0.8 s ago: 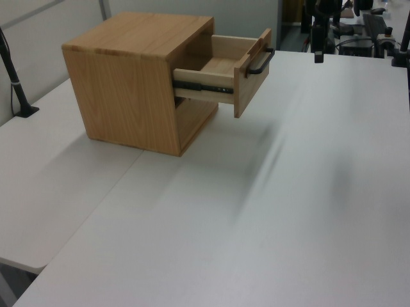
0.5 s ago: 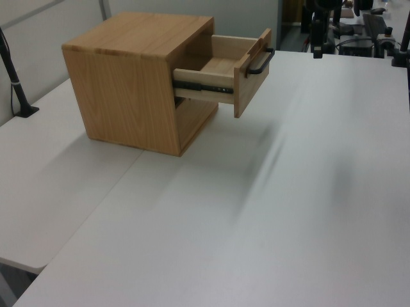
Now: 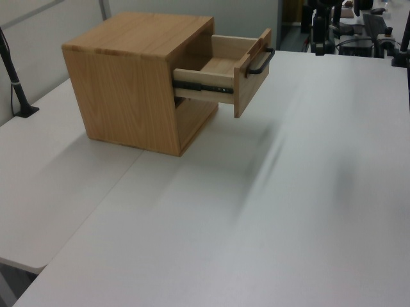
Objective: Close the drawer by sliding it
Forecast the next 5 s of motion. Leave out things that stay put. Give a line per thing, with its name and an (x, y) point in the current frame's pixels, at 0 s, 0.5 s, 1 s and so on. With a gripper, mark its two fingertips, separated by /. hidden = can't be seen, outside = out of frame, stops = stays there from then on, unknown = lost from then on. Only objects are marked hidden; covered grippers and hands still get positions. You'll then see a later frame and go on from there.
wooden drawer with black handle: (217, 69) (217, 69) (217, 69) (217, 69) (204, 67) (180, 64) (163, 62) (159, 61) stops
gripper: (325, 41)/(320, 55) (323, 50)/(321, 57) (318, 64)/(318, 65) (290, 79)/(290, 80) (266, 81)/(266, 81) (231, 64)/(231, 65) (210, 58)/(210, 59) (210, 59)/(209, 59) (241, 73)/(240, 73) (297, 54)/(297, 55) (314, 46)/(311, 50)

